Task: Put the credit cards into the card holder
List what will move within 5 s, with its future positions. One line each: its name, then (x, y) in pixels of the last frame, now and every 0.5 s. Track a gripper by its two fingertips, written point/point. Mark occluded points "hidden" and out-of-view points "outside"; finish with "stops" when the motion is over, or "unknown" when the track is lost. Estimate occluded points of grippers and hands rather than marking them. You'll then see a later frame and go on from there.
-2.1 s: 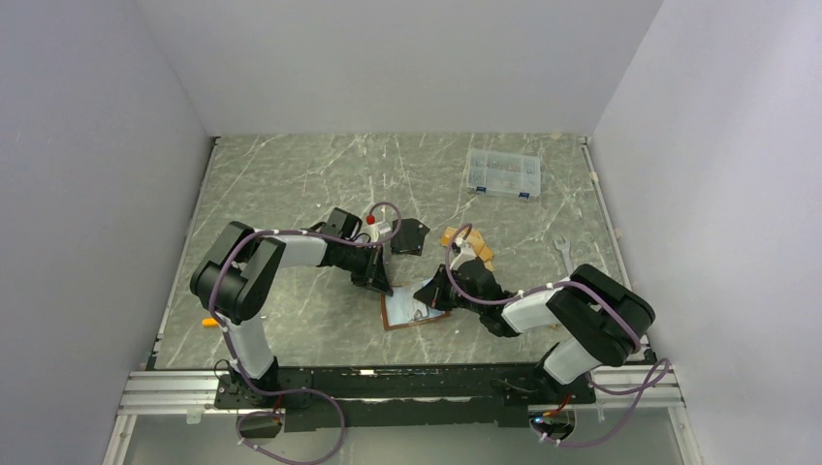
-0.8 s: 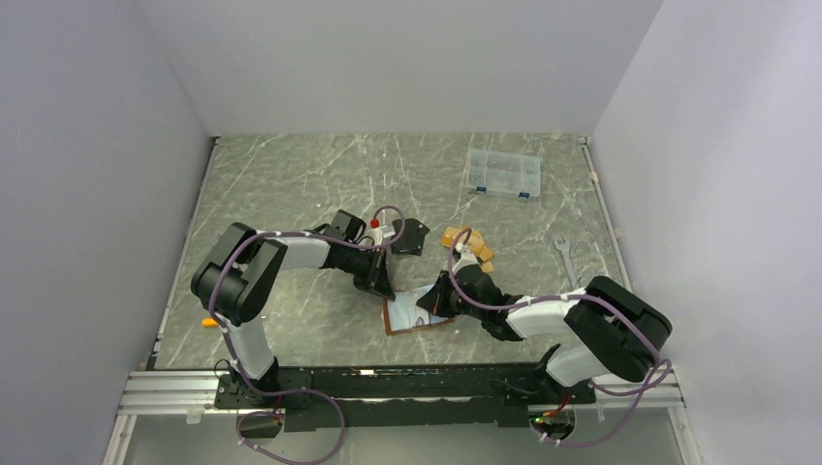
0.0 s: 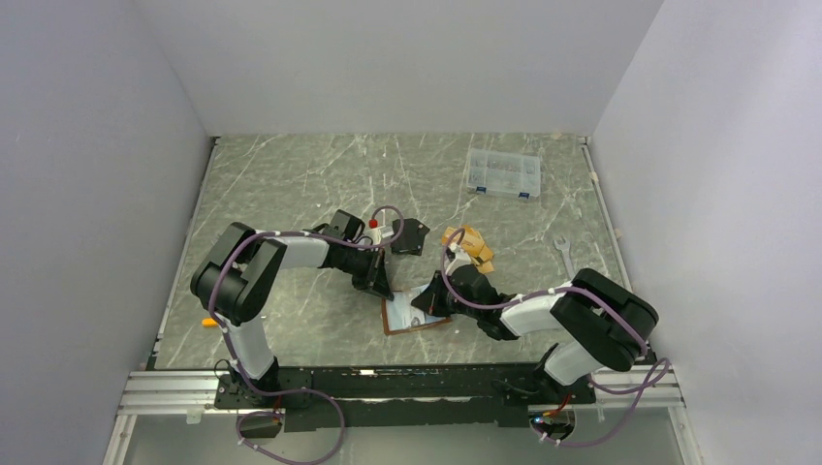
silver credit card: (417, 310) (416, 312) (414, 313) (412, 313) (410, 313) (409, 314) (409, 315) (410, 316) (410, 316) (406, 315) (401, 315)
robot's right gripper: (414, 305)/(414, 305) (407, 305)/(421, 305) (401, 306)/(422, 305) (400, 310)/(425, 309) (397, 314)/(423, 309) (393, 318)/(422, 309) (390, 326)/(417, 314) (398, 321)/(424, 311) (419, 316)/(421, 315) (418, 317)/(419, 317) (408, 314)/(409, 314)

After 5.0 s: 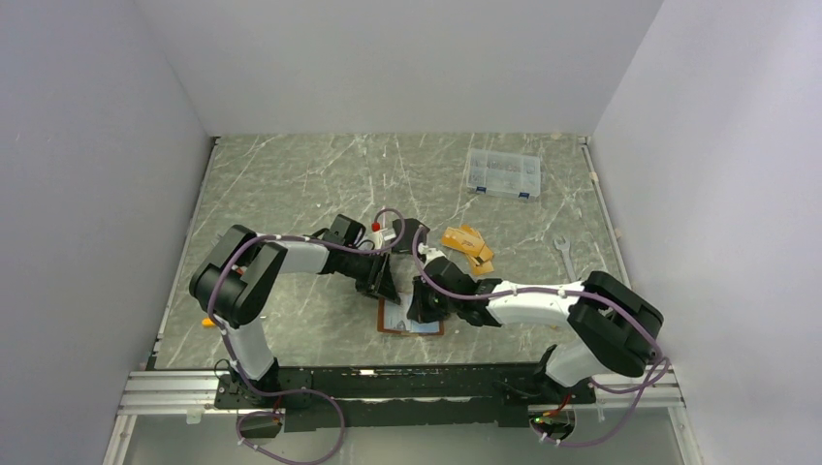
silver credit card: (401, 315) (399, 313) (397, 312) (393, 309) (389, 307) stops
robot's left gripper: (395, 302)/(400, 302) (390, 294)/(395, 294) (383, 303)/(386, 303) (384, 303)/(387, 303) (383, 306)/(386, 306) (382, 306)/(385, 307) (378, 303)/(382, 303) (374, 301)/(376, 301) (378, 304)/(380, 304) (368, 289)/(371, 290) (366, 219)/(370, 222)
robot's right gripper: (408, 315)/(408, 314) (413, 313)/(414, 313) (411, 316)/(411, 316) (403, 314)/(404, 314) (400, 309)/(400, 309) (398, 311)/(398, 311) (401, 312)/(401, 312) (399, 312)/(400, 312) (394, 308)/(394, 308) (409, 300)/(420, 298) (419, 224)/(439, 226)

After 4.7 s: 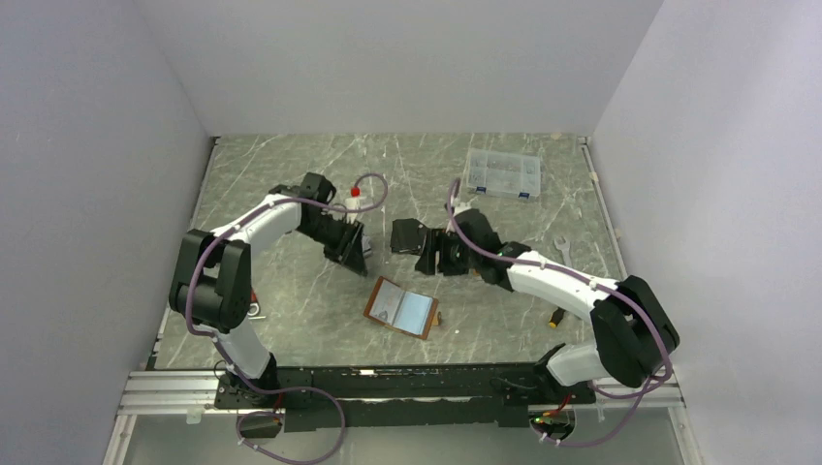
robot's left gripper: (363, 272)/(367, 273) (378, 210)/(382, 211) (391, 222)/(395, 224) (388, 224)/(394, 227) (395, 229)/(404, 235) (398, 230)/(407, 236) (398, 231)/(407, 237) (396, 233)/(404, 238) (394, 234)/(402, 239) (396, 236)/(405, 242) (402, 239)/(410, 245)
robot's right gripper: (417, 267)/(437, 266) (415, 226)/(435, 228) (412, 233)/(429, 235) (411, 231)/(424, 234) (412, 232)/(424, 236) (411, 241)/(422, 245) (418, 243)/(423, 245) (423, 246)/(426, 247) (418, 247)/(430, 250) (413, 244)/(423, 247) (414, 246)/(421, 249)

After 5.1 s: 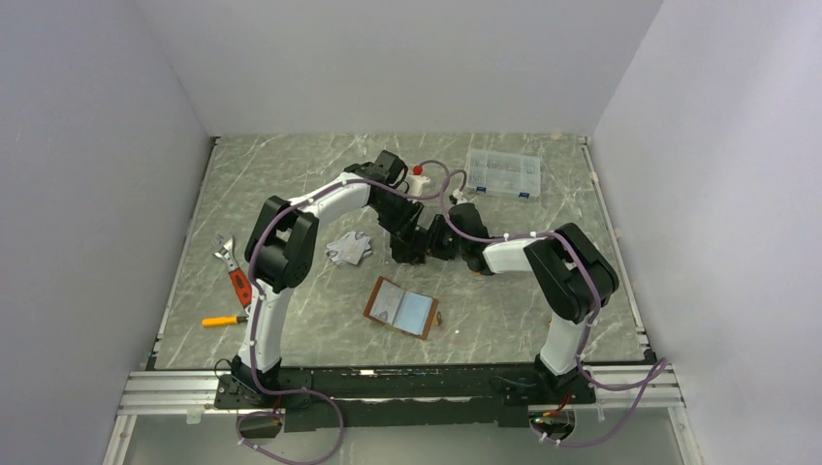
robot's left gripper: (404, 239)/(412, 244) (395, 248)/(403, 253) (395, 248)/(402, 253) (396, 252)/(403, 258) (397, 252)/(404, 258) (395, 249)/(403, 256) (392, 247)/(399, 254) (393, 247)/(399, 254) (393, 247)/(399, 254) (387, 245)/(395, 252) (384, 217)/(392, 222)
robot's right gripper: (415, 248)/(420, 250) (418, 252)/(425, 253) (420, 253)/(429, 255) (423, 254)/(427, 255) (423, 254)/(426, 255) (419, 254)/(429, 257) (416, 256)/(429, 260) (425, 255)/(436, 259) (414, 254)/(421, 257) (418, 250)/(418, 250) (422, 242)/(423, 242)

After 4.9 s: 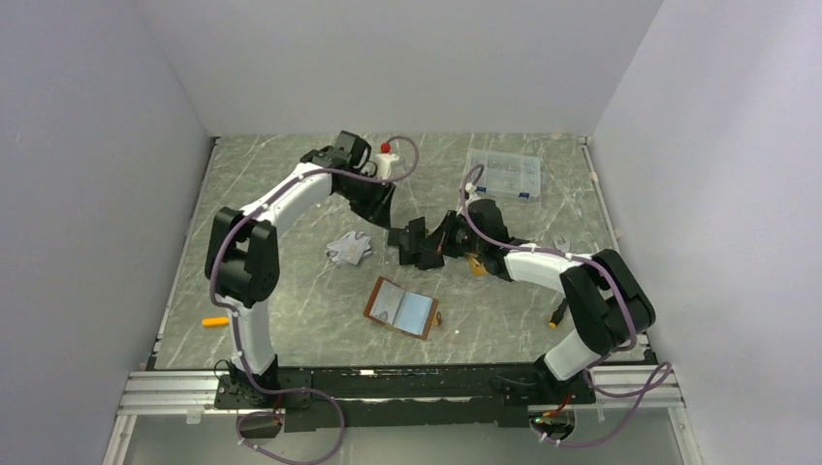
black credit card: (416, 234) (414, 230) (413, 220) (411, 208) (410, 209) (406, 208) (406, 214) (411, 235) (416, 256) (421, 277) (426, 298)
robot's left gripper: (381, 221)/(389, 226) (384, 219)/(392, 219) (384, 213)/(393, 215) (343, 180)/(366, 209) (379, 209)/(389, 221) (392, 211)/(394, 216) (394, 206)/(395, 208) (391, 211)/(391, 211) (392, 215)/(392, 215) (383, 216)/(386, 217) (371, 271)/(383, 273)
robot's right gripper: (422, 243)/(422, 243) (422, 242)/(422, 242) (421, 233)/(421, 233) (422, 221)/(422, 221) (421, 223)/(421, 223) (418, 222)/(418, 221) (413, 222)/(413, 222) (402, 228)/(402, 228) (398, 217)/(398, 217) (421, 238)/(422, 238) (423, 301)/(423, 301)

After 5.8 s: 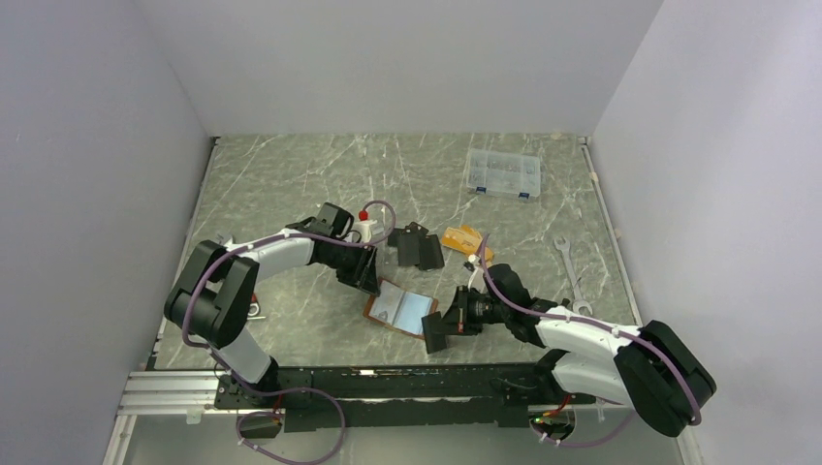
robot's right gripper: (434, 330)/(434, 330) (435, 332)/(435, 332) (435, 333)/(435, 333) (433, 332)/(433, 332) (426, 324)/(427, 324) (422, 315)/(422, 315) (430, 313)/(431, 313) (437, 320)/(437, 320) (435, 325)/(435, 325) stops

